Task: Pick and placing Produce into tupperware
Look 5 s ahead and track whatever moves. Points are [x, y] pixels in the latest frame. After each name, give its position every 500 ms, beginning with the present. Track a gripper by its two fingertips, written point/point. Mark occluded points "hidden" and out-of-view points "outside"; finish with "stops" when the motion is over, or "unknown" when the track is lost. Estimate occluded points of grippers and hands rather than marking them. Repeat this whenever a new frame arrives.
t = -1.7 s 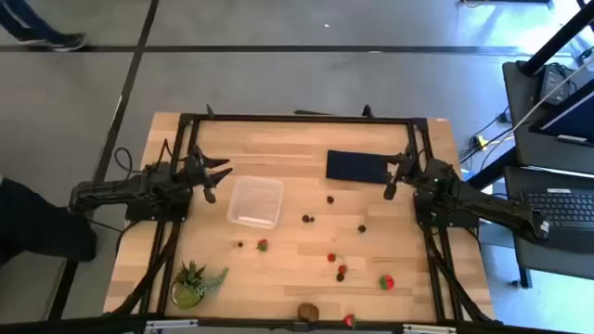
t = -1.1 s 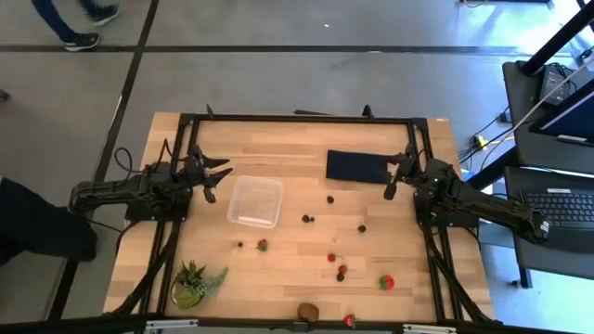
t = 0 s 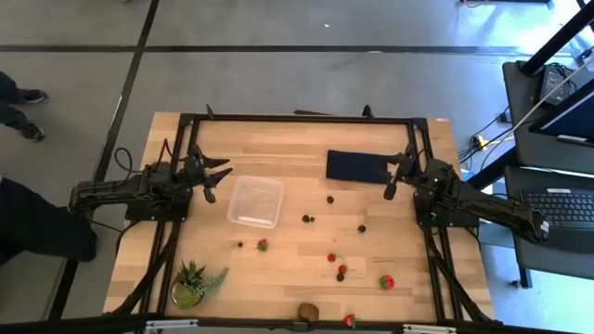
robot's left gripper: [230, 161]/[232, 168] [230, 161]/[232, 168] [230, 161]/[232, 168] [230, 161]/[232, 168] [230, 161]/[232, 168] [230, 161]/[232, 168] [230, 161]/[232, 168] [229, 159]/[232, 168] [228, 156]/[232, 168] [228, 176]/[226, 190] [234, 208]/[226, 222]

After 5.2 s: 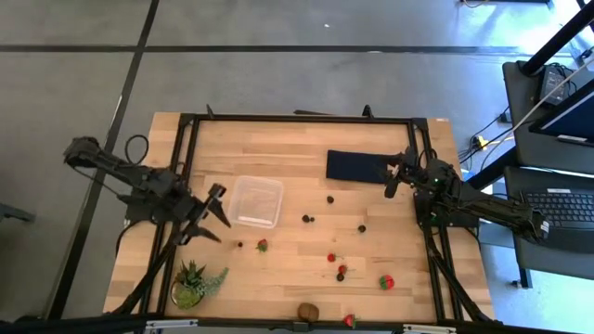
robot's left gripper: [231, 227]/[222, 240] [240, 234]/[234, 248] [242, 242]/[240, 251] [244, 245]/[242, 254] [244, 245]/[241, 257] [244, 245]/[239, 263] [240, 234]/[239, 251] [218, 233]/[227, 243] [221, 241]/[233, 249] [234, 239]/[247, 247] [233, 238]/[246, 246]

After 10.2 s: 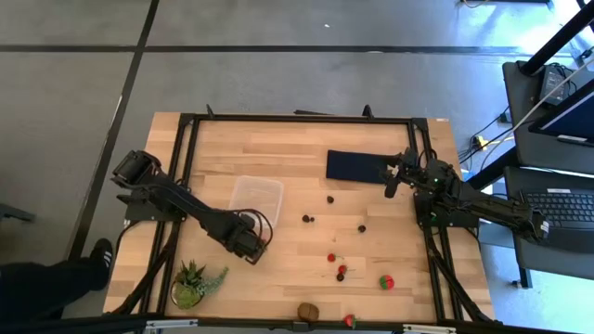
robot's left gripper: [240, 248]/[243, 250] [254, 240]/[256, 242] [257, 204]/[259, 206] [255, 202]/[257, 203] [255, 206]/[258, 208] [254, 206]/[261, 210] [252, 205]/[263, 211] [263, 197]/[273, 204] [268, 222]/[277, 232] [262, 246]/[273, 254] [257, 245]/[269, 252]

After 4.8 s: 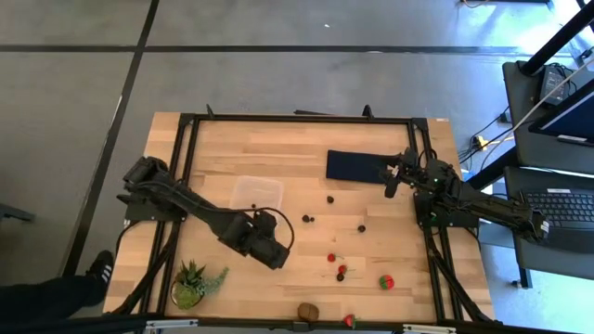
robot's left gripper: [262, 242]/[274, 249] [257, 240]/[270, 245] [249, 244]/[263, 245] [254, 238]/[267, 239] [255, 245]/[268, 247] [257, 242]/[269, 245] [257, 242]/[269, 245] [258, 244]/[267, 247] [258, 248]/[266, 251] [269, 249]/[275, 254] [263, 210]/[270, 216]

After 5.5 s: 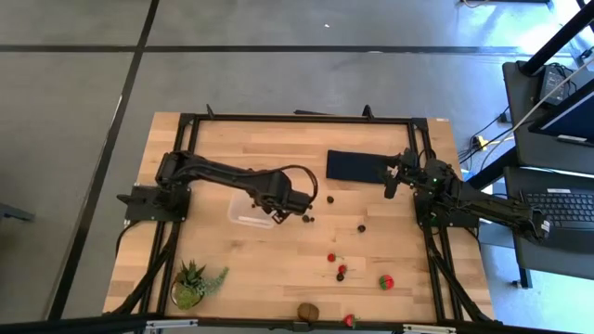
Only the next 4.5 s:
robot's left gripper: [257, 193]/[263, 199] [253, 194]/[258, 201] [253, 192]/[259, 199] [252, 196]/[258, 204] [258, 195]/[265, 202] [252, 188]/[258, 194] [254, 177]/[256, 185] [245, 175]/[246, 184] [242, 181]/[242, 191] [242, 181]/[242, 191]
robot's right gripper: [371, 166]/[375, 157] [370, 169]/[374, 160] [370, 169]/[374, 160] [370, 169]/[374, 160] [369, 169]/[374, 160] [370, 169]/[374, 160] [370, 169]/[374, 160] [370, 168]/[374, 159] [369, 171]/[373, 160] [343, 175]/[347, 162]

